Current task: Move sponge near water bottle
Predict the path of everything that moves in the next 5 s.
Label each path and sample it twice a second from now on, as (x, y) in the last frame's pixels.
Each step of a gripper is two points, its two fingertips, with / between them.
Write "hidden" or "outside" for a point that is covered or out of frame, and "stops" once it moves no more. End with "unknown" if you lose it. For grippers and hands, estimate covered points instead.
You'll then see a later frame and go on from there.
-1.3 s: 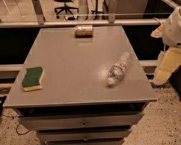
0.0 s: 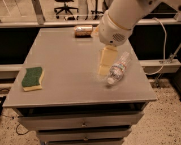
green and yellow sponge: (33, 79) (33, 79) (33, 79) (33, 79) (33, 79) (33, 79) (33, 79) (32, 79) (34, 78) (42, 72) (54, 58)
robot gripper: (102, 79)/(92, 35) (78, 78)/(69, 38) (74, 77)/(65, 38) (60, 77)/(50, 43) (49, 80)/(39, 52) (46, 83)/(36, 56) (42, 83)/(34, 64) (41, 79)/(36, 68) (44, 77)/(40, 68) (52, 72)/(48, 62) (64, 59)/(61, 49)

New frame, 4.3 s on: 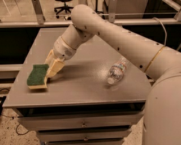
green and yellow sponge: (38, 76) (50, 63) (64, 54) (78, 48) (92, 43) (103, 38) (108, 36) (112, 36) (117, 43) (120, 50) (120, 50)
robot gripper: (48, 76)/(44, 67) (60, 63)/(57, 54) (73, 55)/(71, 46) (87, 50)/(85, 41) (101, 45)/(99, 36) (111, 40)/(109, 31) (116, 38)/(113, 29) (119, 39)/(118, 30) (120, 43)/(124, 27) (121, 47)/(130, 22) (123, 48)/(132, 20)

